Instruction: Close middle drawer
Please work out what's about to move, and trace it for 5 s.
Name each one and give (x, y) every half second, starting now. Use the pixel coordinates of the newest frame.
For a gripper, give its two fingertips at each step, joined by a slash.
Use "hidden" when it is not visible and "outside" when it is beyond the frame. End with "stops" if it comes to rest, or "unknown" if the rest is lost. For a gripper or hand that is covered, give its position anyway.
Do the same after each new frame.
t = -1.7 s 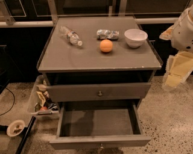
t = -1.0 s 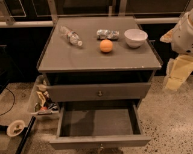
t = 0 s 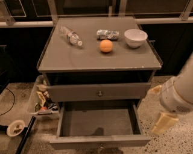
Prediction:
gripper: (148, 92)/(153, 133) (142, 118)/(143, 132) (139, 128)/(140, 132) (136, 132)/(136, 136) (129, 136)/(130, 139) (125, 136)/(126, 139) (124, 137)/(125, 140) (124, 139)/(124, 142) (122, 146)/(122, 149) (119, 149)/(119, 152) (117, 148)/(117, 151)

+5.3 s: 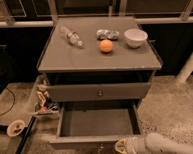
gray wooden drawer with metal knob: (100, 125) (100, 124) (100, 124) (99, 117) (99, 109) (99, 106) (99, 103) (99, 103) (99, 103) (98, 101) (98, 100)
gripper: (115, 146)/(115, 149) (115, 145)/(116, 150) (115, 143)/(116, 153) (115, 133)/(117, 149) (111, 123)/(112, 135) (112, 119)/(112, 126) (113, 114)/(113, 117) (112, 114)/(113, 118) (112, 112)/(112, 122) (113, 109)/(115, 129) (113, 108)/(116, 132)

